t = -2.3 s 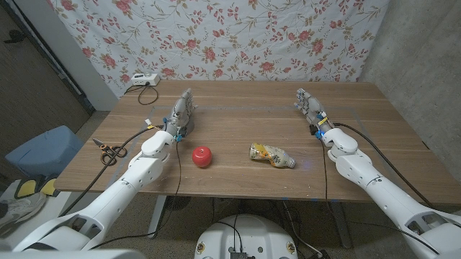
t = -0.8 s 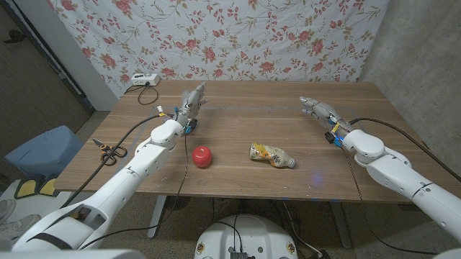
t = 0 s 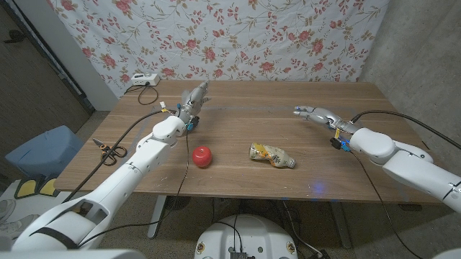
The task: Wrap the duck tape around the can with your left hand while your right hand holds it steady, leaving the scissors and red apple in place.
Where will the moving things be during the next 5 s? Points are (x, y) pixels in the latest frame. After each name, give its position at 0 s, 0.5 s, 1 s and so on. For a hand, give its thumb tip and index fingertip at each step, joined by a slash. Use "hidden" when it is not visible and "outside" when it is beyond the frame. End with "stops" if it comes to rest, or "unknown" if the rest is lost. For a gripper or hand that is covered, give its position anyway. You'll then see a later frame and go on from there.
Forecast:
cream and yellow can: (272, 155) (272, 155) (272, 155) (272, 155) (272, 155) (272, 155) (272, 155) (272, 154) (272, 151) (272, 145) (272, 138)
left robot hand: (186, 90)/(207, 81) (186, 90)/(210, 81) (186, 90)/(210, 81) (186, 90)/(212, 80) stops
right robot hand: (294, 113)/(295, 107) (290, 124)/(292, 116) (288, 135)/(290, 122) (286, 147)/(289, 132) (286, 156)/(289, 140) (283, 157)/(286, 141) (281, 158)/(282, 142) (280, 159)/(280, 142) (280, 159)/(279, 140) (278, 155)/(281, 135) (276, 150)/(282, 129)

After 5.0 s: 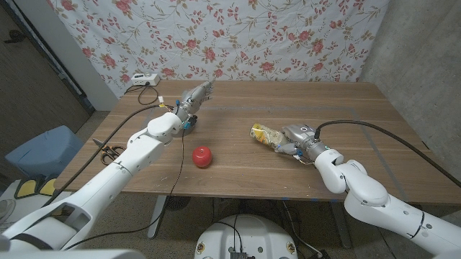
cream and yellow can: (272, 138) (273, 123) (274, 117) (274, 113) (274, 111) stops
gray duct tape roll: (179, 124) (179, 124) (179, 124) (179, 124) (179, 124) (179, 124) (179, 124) (179, 123) (179, 123) (187, 121) (190, 121)
left robot hand: (187, 91)/(214, 80) (199, 85)/(214, 84) (200, 97)/(197, 89) (196, 108)/(186, 94) (186, 116)/(181, 99) (178, 120)/(173, 104) (171, 121)/(161, 106) (171, 122)/(159, 108) (171, 122)/(157, 110) (179, 121)/(168, 109) (183, 119)/(175, 107)
right robot hand: (276, 150)/(282, 129) (277, 136)/(285, 117) (278, 131)/(287, 111) (278, 126)/(287, 106) (277, 124)/(287, 105) stops

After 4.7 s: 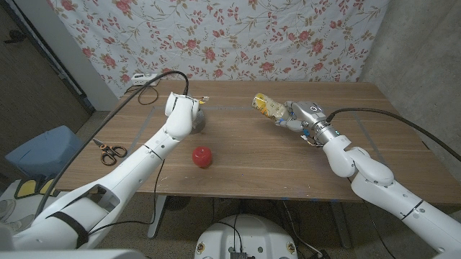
cream and yellow can: (273, 109) (273, 107) (275, 106) (277, 104) (277, 103) (277, 102) (279, 101) (281, 99) (282, 98) (281, 99) (278, 98)
gray duct tape roll: (190, 121) (189, 121) (189, 121) (189, 121) (189, 121) (189, 121) (187, 120) (199, 108) (201, 94) (208, 80) (219, 67)
left robot hand: (182, 120)/(172, 108) (184, 119)/(176, 106) (186, 117)/(174, 103) (186, 119)/(173, 106) (185, 121)/(175, 109) (185, 122)/(177, 113) (184, 121)/(176, 114) (197, 109)/(193, 97) (202, 94)/(198, 82) (209, 79)/(206, 67) (216, 68)/(219, 54)
right robot hand: (276, 123)/(286, 103) (277, 122)/(287, 102) (279, 119)/(290, 101) (281, 119)/(291, 100) (281, 117)/(291, 99) (281, 117)/(291, 98) (282, 115)/(293, 96) (284, 114)/(295, 95) (285, 112)/(296, 94) (283, 112)/(294, 94) (280, 112)/(291, 95)

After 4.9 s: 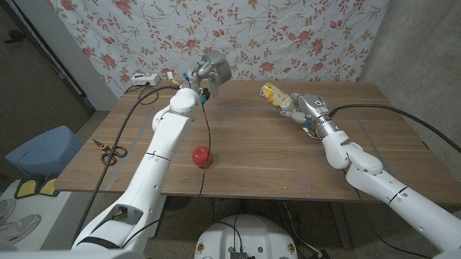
cream and yellow can: (279, 99) (270, 97) (262, 95) (254, 94) (245, 91) (240, 86) (237, 89) (239, 92) (241, 92) stops
gray duct tape roll: (218, 68) (229, 59) (239, 52) (247, 46) (254, 46) (257, 50) (258, 52) (257, 52) (246, 53) (240, 51) (231, 41)
left robot hand: (215, 69)/(218, 55) (225, 62)/(232, 48) (234, 58)/(242, 42) (241, 51)/(253, 33) (247, 50)/(261, 32) (249, 53)/(265, 36) (250, 55)/(267, 37) (249, 54)/(267, 37) (239, 54)/(257, 40) (233, 52)/(251, 39) (223, 44)/(241, 31)
right robot hand: (281, 112)/(292, 95) (273, 110)/(283, 93) (264, 109)/(275, 92) (259, 108)/(267, 90) (250, 104)/(259, 86) (246, 100)/(253, 82) (243, 101)/(250, 83) (244, 103)/(252, 86) (246, 104)/(253, 87) (248, 102)/(255, 85) (248, 101)/(256, 84)

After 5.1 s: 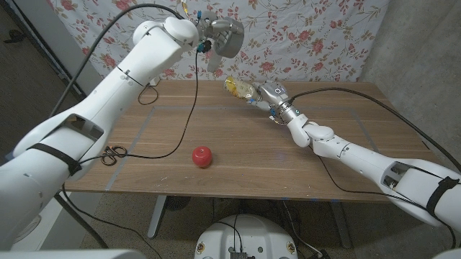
cream and yellow can: (243, 89) (238, 87) (233, 84) (231, 84) (233, 86) (234, 86) (237, 85) (242, 82) (251, 78) (256, 70) (258, 62)
gray duct tape roll: (229, 38) (225, 33) (233, 37) (243, 39) (249, 40) (252, 43) (254, 49) (251, 51) (250, 57) (251, 69) (253, 79)
left robot hand: (221, 42)/(238, 28) (218, 37)/(233, 24) (225, 40)/(241, 27) (235, 43)/(252, 28) (241, 43)/(258, 29) (244, 46)/(262, 32) (246, 51)/(263, 39) (243, 53)/(261, 41) (241, 58)/(259, 46) (243, 68)/(259, 57) (245, 78)/(260, 68)
right robot hand: (248, 101)/(256, 84) (244, 99)/(252, 82) (240, 97)/(248, 79) (237, 96)/(244, 79) (238, 98)/(244, 80) (240, 98)/(246, 81) (242, 96)/(248, 80) (248, 94)/(253, 77) (255, 88)/(260, 72) (259, 81)/(266, 66) (262, 77)/(268, 61)

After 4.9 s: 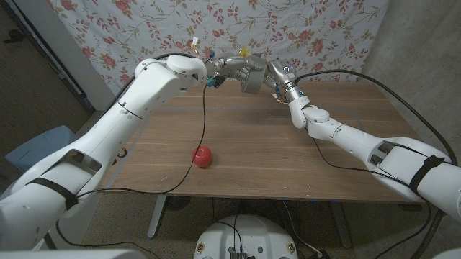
cream and yellow can: (256, 63) (262, 56) (266, 52) (264, 49) (258, 46) (252, 50) (249, 62) (247, 69) (247, 70) (249, 64) (264, 66)
gray duct tape roll: (254, 76) (249, 92) (236, 99) (224, 98) (226, 93) (230, 85) (228, 76) (225, 66) (229, 56) (243, 50) (257, 44)
left robot hand: (246, 75)/(261, 65) (241, 91)/(256, 83) (230, 98)/(243, 90) (220, 99)/(231, 90) (220, 94)/(233, 85) (222, 85)/(238, 76) (221, 76)/(236, 66) (221, 65)/(233, 55) (223, 56)/(234, 45) (234, 55)/(243, 40) (249, 55)/(254, 36)
right robot hand: (261, 78)/(267, 63) (264, 72)/(273, 57) (267, 68)/(277, 54) (272, 66)/(280, 55) (268, 65)/(279, 55) (260, 69)/(274, 57) (257, 79)/(269, 65) (255, 86)/(266, 71) (254, 87)/(266, 72) (255, 83)/(267, 68) (259, 85)/(273, 71)

